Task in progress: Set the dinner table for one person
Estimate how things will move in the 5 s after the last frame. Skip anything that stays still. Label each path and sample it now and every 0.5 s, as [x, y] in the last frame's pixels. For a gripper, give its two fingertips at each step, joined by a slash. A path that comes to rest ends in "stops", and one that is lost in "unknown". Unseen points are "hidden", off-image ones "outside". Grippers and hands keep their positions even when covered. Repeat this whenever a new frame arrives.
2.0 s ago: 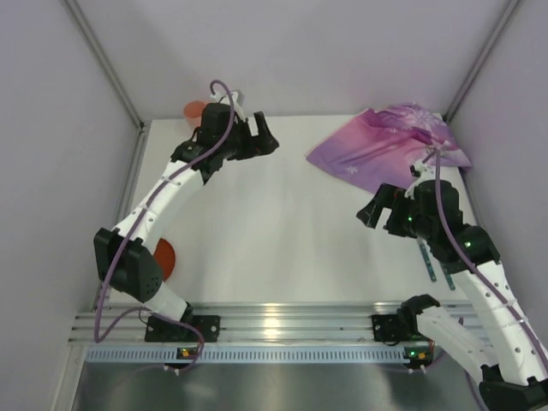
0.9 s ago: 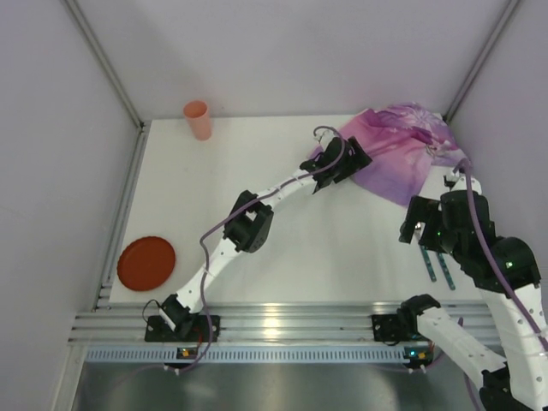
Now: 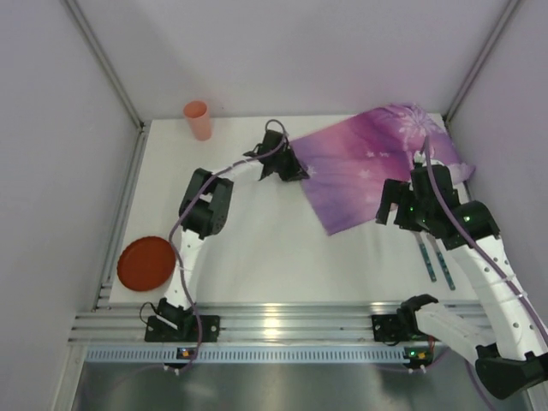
purple printed placemat: [376, 164] [300, 188] [295, 189] [296, 191] [297, 199] stops
pink plastic cup: [198, 121] [198, 121] [198, 121] [198, 121] [198, 121] [198, 121] [198, 121] [198, 121] [201, 122] [213, 123] [265, 151]
robot's left gripper: [307, 176]/[307, 176] [216, 169]/[242, 159] [240, 231]/[267, 226] [238, 233]/[265, 228] [227, 244]/[255, 239] [196, 130]/[222, 116] [192, 125]/[210, 110] [187, 119]/[203, 104] [185, 128]/[192, 120] [200, 126]/[202, 124] [285, 141]/[288, 141]
robot's right gripper: [379, 214]/[414, 220] [364, 211]/[396, 218] [359, 223]/[360, 223] [342, 227]/[342, 227] [347, 248]/[347, 248] [336, 196]/[359, 202] [343, 218]/[368, 223] [346, 216]/[370, 221] [353, 216]/[375, 222] [352, 200]/[374, 206] [319, 151]/[339, 156]

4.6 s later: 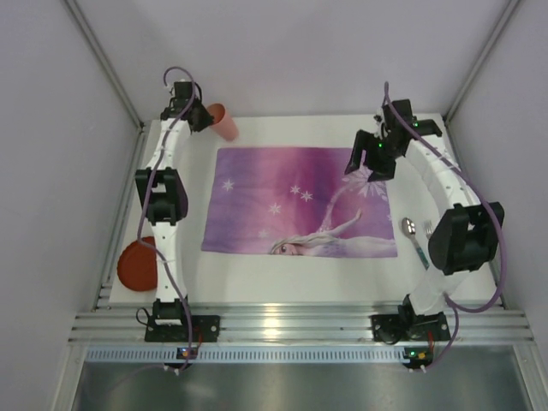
pink plastic cup: [223, 122] [280, 161] [325, 192] [331, 176] [348, 163] [360, 154] stops
red round plate: [146, 263] [146, 263] [146, 263] [146, 263] [146, 263] [146, 263] [146, 263] [146, 263] [143, 261] [164, 240] [253, 183]
robot's left gripper: [210, 124]/[213, 122] [301, 154]/[305, 154] [312, 179]/[319, 181] [282, 164]/[315, 167] [198, 204]/[230, 198] [186, 215]/[217, 207] [164, 234]/[194, 225] [157, 247]/[181, 241] [164, 252]/[164, 252] [169, 217]/[169, 217] [282, 173]/[282, 173]
robot's right gripper: [346, 173]/[367, 180] [316, 156]/[336, 161] [335, 194]/[336, 194] [347, 176]/[348, 176] [376, 157]/[377, 158] [360, 154]/[380, 161] [367, 139]/[395, 150] [375, 173]/[405, 184] [380, 177]/[411, 188] [381, 176]/[412, 187] [397, 182]/[430, 196]

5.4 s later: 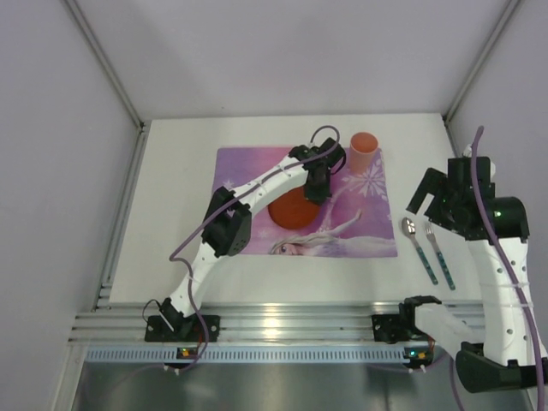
teal-handled spoon: [419, 248] [419, 248] [419, 248] [414, 243] [404, 227] [401, 216] [404, 220] [405, 219] [400, 216] [360, 209] [347, 208]
robot's left gripper: [319, 204]/[321, 204] [308, 208]/[335, 206] [264, 205]/[289, 199] [262, 207]/[287, 202] [262, 206]/[287, 201] [262, 205]/[286, 201] [269, 204]/[294, 201] [260, 209]/[285, 206] [259, 199]/[287, 194] [255, 194]/[285, 189] [232, 209]/[263, 202]
robot's right gripper: [415, 207]/[451, 224] [410, 222]/[444, 236] [410, 231]/[430, 242] [407, 232]/[424, 240] [402, 204]/[417, 212] [396, 201]/[412, 210] [399, 207]/[415, 217] [404, 217]/[407, 219] [406, 205]/[408, 205] [360, 202]/[362, 202] [346, 201]/[349, 201]

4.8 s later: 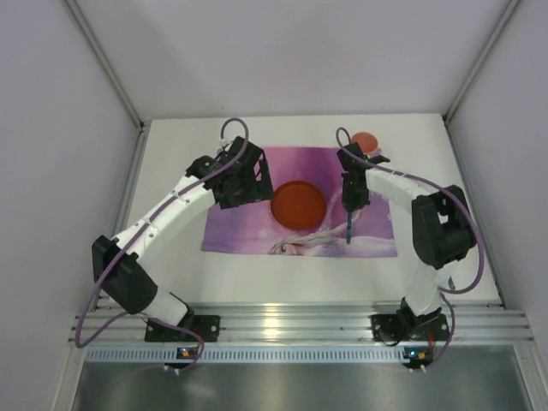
teal-handled fork: [439, 254] [439, 254] [439, 254] [439, 254] [436, 249] [414, 219] [408, 211] [408, 210] [407, 200] [400, 158] [266, 178]
robot's left gripper: [238, 204]/[269, 198] [229, 211]/[260, 203] [225, 233]/[254, 224] [227, 246]/[255, 237] [223, 247]/[252, 240] [222, 234]/[252, 225] [220, 241]/[249, 229] [217, 242]/[247, 230] [211, 242]/[241, 230] [220, 227]/[251, 217] [184, 229]/[214, 211]
robot's right gripper: [349, 209]/[351, 209] [343, 198]/[372, 200] [415, 235]/[442, 252] [431, 245]/[457, 263] [429, 241]/[436, 246] [417, 216]/[419, 217] [395, 190]/[417, 201] [395, 212]/[410, 219] [406, 214]/[407, 215] [400, 148]/[402, 149] [260, 188]/[261, 189]

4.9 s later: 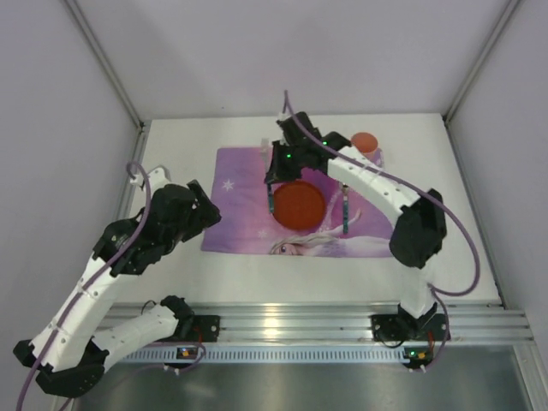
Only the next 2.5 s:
teal-handled fork: [268, 176] [250, 193] [244, 198] [239, 205] stops
robot's left gripper: [187, 226]/[217, 209] [175, 244]/[201, 223] [176, 247]/[202, 225] [190, 228]/[221, 211] [209, 203]/[241, 195] [201, 198]/[233, 198]
robot's right gripper: [268, 181]/[269, 181] [248, 198]/[250, 199] [243, 199]/[252, 201] [260, 163]/[288, 162] [350, 236]/[378, 237] [368, 231]/[396, 235]

